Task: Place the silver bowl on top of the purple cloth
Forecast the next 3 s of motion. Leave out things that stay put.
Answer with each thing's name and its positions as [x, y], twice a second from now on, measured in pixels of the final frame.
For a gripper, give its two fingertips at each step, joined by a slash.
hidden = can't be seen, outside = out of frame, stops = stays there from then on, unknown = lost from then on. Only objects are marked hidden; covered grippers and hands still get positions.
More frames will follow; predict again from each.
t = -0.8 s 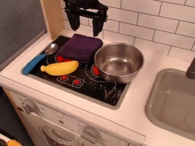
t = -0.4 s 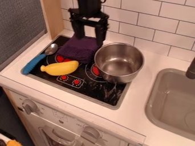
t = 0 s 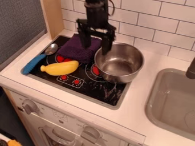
silver bowl: [119, 63] [120, 63] [122, 65] [124, 65] [111, 47] [94, 36] [84, 34]
black robot gripper: [86, 48]/[105, 54] [92, 57]/[108, 63] [96, 60]/[103, 62] [99, 57]/[102, 58] [87, 39]/[90, 40] [71, 28]/[74, 29] [61, 27]/[64, 28]

